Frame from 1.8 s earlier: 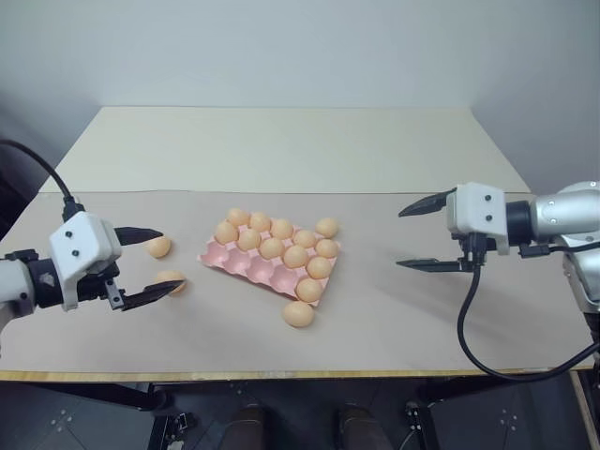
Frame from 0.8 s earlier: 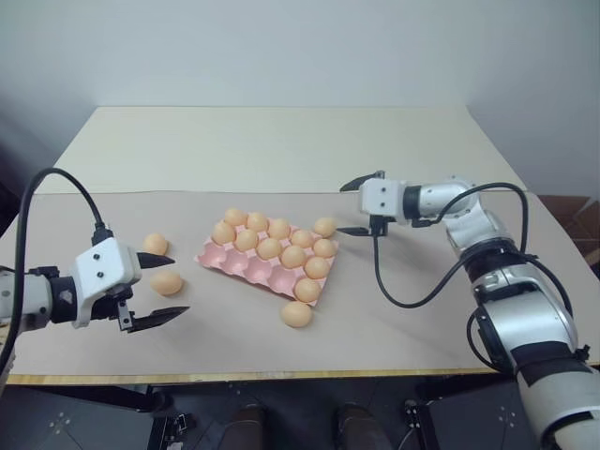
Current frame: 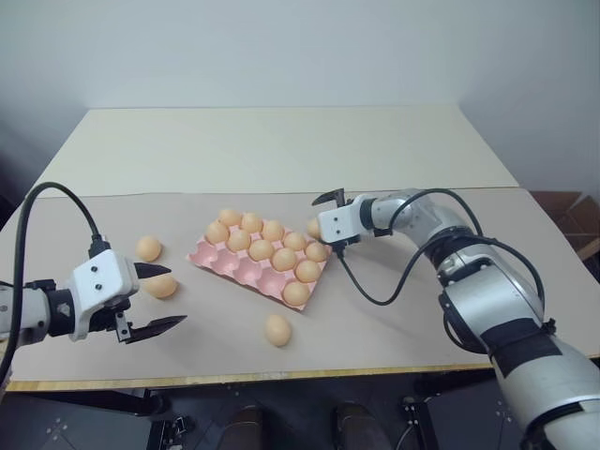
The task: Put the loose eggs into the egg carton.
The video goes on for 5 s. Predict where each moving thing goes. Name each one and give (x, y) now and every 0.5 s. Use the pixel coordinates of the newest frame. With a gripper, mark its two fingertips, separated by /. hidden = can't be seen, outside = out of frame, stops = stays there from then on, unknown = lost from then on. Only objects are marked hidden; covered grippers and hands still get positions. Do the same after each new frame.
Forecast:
brown egg: (318, 228) (319, 228) (332, 213) (302, 244) (276, 263) (270, 274) (273, 280) stops
left gripper: (172, 271)/(187, 316) (172, 271)/(187, 316) (172, 266)/(187, 311) (158, 267)/(174, 312) (157, 269)/(172, 313) (159, 271)/(173, 315) (163, 272)/(177, 318) (170, 275)/(182, 321) (172, 275)/(184, 322) (175, 288)/(183, 337) (176, 292)/(183, 342)
right gripper: (311, 204)/(316, 243) (314, 217)/(317, 238) (331, 203)/(331, 224) (306, 232)/(297, 253) (282, 251)/(270, 271) (271, 251)/(257, 282) (298, 257)/(289, 301) (345, 274)/(347, 325) (343, 274)/(346, 326) (302, 289)/(302, 341) (274, 302)/(272, 350)

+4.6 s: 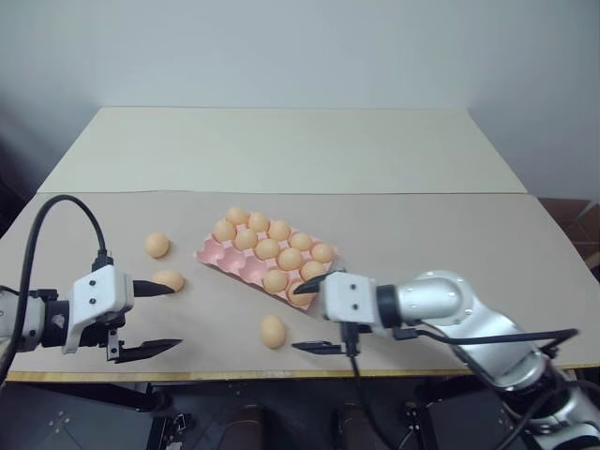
brown egg: (273, 332) (273, 332) (275, 332) (266, 310) (257, 288) (249, 270) (252, 269) stops
brown egg: (169, 281) (170, 280) (170, 280) (167, 281) (165, 282) (163, 283) (167, 281) (170, 280) (171, 279) (171, 279) (187, 270)
left gripper: (175, 292)/(183, 340) (176, 292)/(183, 342) (171, 294)/(178, 343) (164, 297)/(172, 345) (157, 300)/(166, 348) (154, 304)/(162, 351) (156, 285)/(172, 328) (158, 267)/(183, 305) (152, 266)/(181, 296) (169, 267)/(197, 292) (190, 258)/(211, 278)
right gripper: (292, 292)/(291, 345) (270, 305)/(267, 352) (269, 316)/(267, 349) (260, 287)/(257, 324) (250, 259)/(248, 299) (243, 233)/(241, 278) (283, 246)/(281, 293) (324, 259)/(320, 309) (333, 261)/(329, 311) stops

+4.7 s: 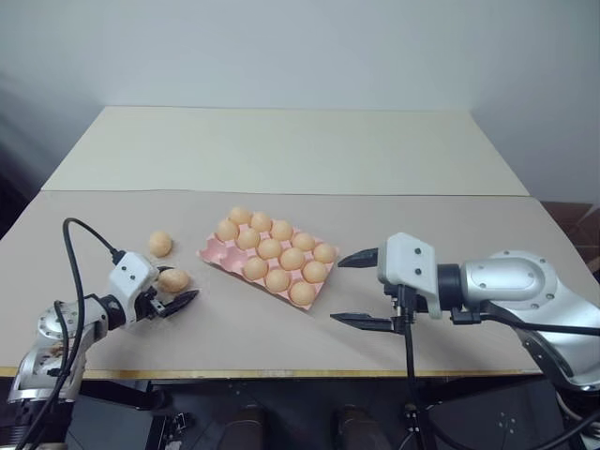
brown egg: (173, 280) (195, 263) (217, 251) (235, 255) stops
brown egg: (160, 244) hidden hidden (160, 243) (161, 244) (162, 243) (163, 243) (164, 243) (166, 243) (169, 241) (198, 232)
left gripper: (175, 268)/(200, 290) (199, 251)/(218, 271) (222, 236)/(238, 256) (229, 229)/(245, 258) (172, 240)/(192, 269) (92, 258)/(124, 284) (97, 247)/(131, 266) (136, 223)/(168, 232) (162, 232)/(189, 239) (164, 232)/(188, 237) (196, 220)/(218, 229)
right gripper: (337, 265)/(329, 315) (338, 258)/(327, 307) (340, 252)/(327, 301) (345, 252)/(328, 299) (345, 253)/(330, 301) (349, 253)/(337, 303) (349, 250)/(337, 300) (351, 245)/(338, 294) (356, 246)/(340, 294) (357, 243)/(340, 291) (358, 240)/(339, 287)

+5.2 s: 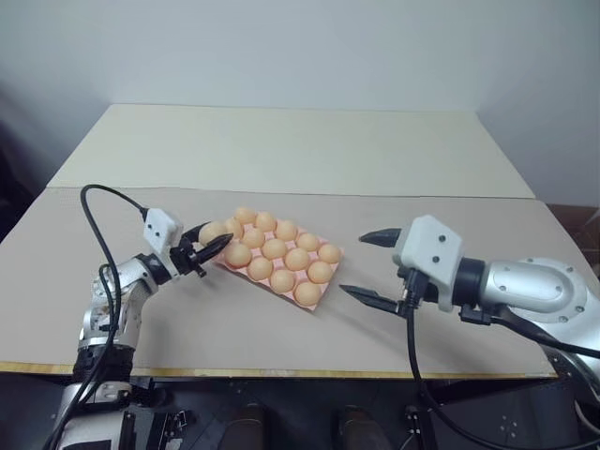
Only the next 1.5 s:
brown egg: (213, 235) (216, 247) stops
left gripper: (213, 222)/(233, 233) (221, 219)/(239, 239) (200, 256)/(213, 287) (171, 264)/(183, 299)
right gripper: (358, 239)/(338, 285) (360, 241)/(339, 287) (381, 247)/(363, 292) (410, 266)/(401, 319)

